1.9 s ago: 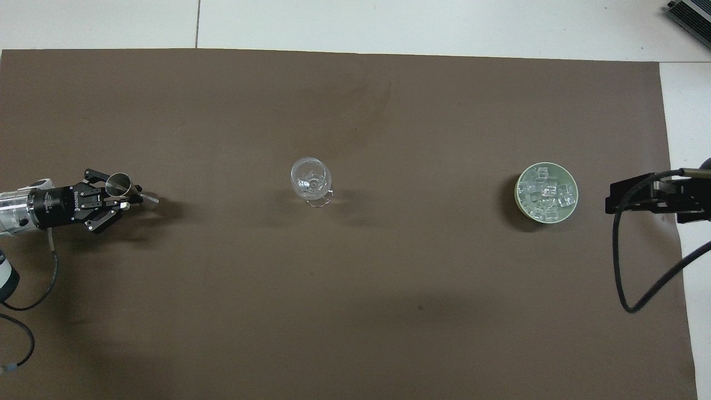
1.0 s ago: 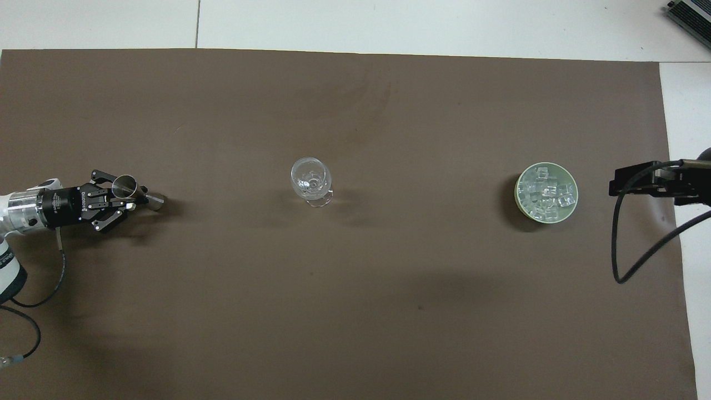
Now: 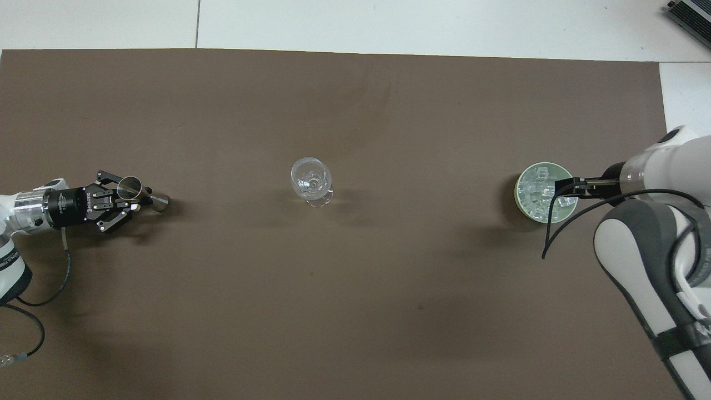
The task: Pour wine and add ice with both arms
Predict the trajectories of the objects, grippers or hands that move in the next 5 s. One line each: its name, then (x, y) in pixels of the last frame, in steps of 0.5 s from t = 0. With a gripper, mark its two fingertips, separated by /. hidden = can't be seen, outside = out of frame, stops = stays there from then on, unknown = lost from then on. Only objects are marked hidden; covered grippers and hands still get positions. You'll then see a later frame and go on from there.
robot's left gripper: (150, 190)/(150, 199) (151, 191)/(152, 199) (153, 192)/(153, 200) (153, 192)/(154, 201) (151, 187)/(152, 206) (147, 179)/(148, 216) (137, 175)/(136, 214) (117, 167)/(113, 208) (97, 149)/(90, 191) (74, 138)/(60, 181) (74, 128)/(41, 166)
robot's right gripper: (604, 192)/(561, 190) (589, 187)/(557, 193) (583, 189)/(560, 198) (581, 193)/(562, 201) (582, 193)/(563, 201) (580, 193)/(562, 201) (580, 192)/(561, 200) (568, 191)/(550, 200) (571, 191)/(553, 200) stops

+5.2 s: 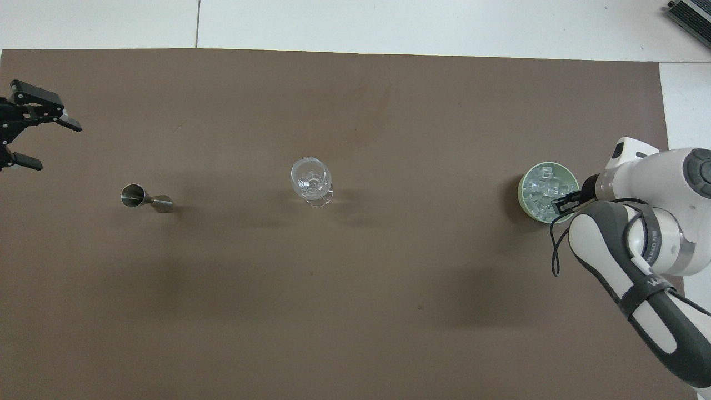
clear ice cube: (557, 204) (559, 205) (560, 201) (533, 181) (449, 171) (368, 169) (313, 178) (305, 173) (304, 171) (308, 176) (312, 181)
robot's left gripper: (76, 128)/(39, 163) (80, 125)/(27, 152) (81, 158)/(22, 169) (78, 194)/(16, 198) (101, 200)/(40, 200) (103, 201)/(42, 200) (101, 200)/(40, 200) (97, 201)/(36, 196) stops
robot's right gripper: (576, 195)/(558, 203) (572, 197)/(560, 203) (575, 193)/(563, 199) (554, 173)/(538, 178) (457, 170)/(441, 171) (377, 168)/(360, 166) (330, 169)/(313, 167) (313, 173)/(297, 174) (314, 172)/(298, 173) (318, 172)/(295, 173) (348, 160)/(302, 161)

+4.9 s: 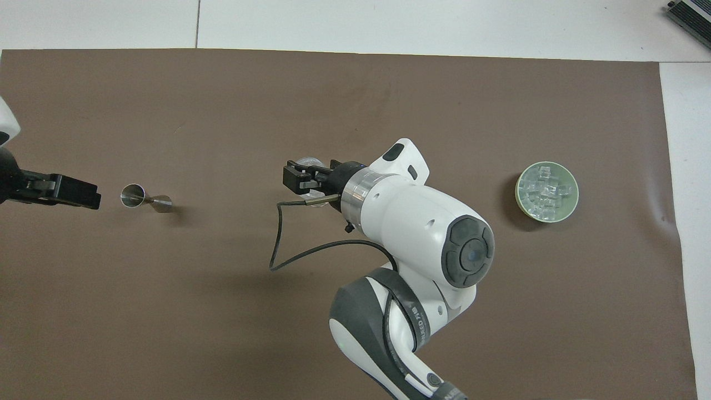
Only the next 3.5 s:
robot's right gripper: (332, 165)/(295, 166) (405, 172)/(356, 170) (521, 191)/(461, 188) (616, 196)/(544, 192) (641, 192)/(568, 189) (656, 194)/(585, 191) (674, 201)/(603, 200) (670, 203)/(600, 202)

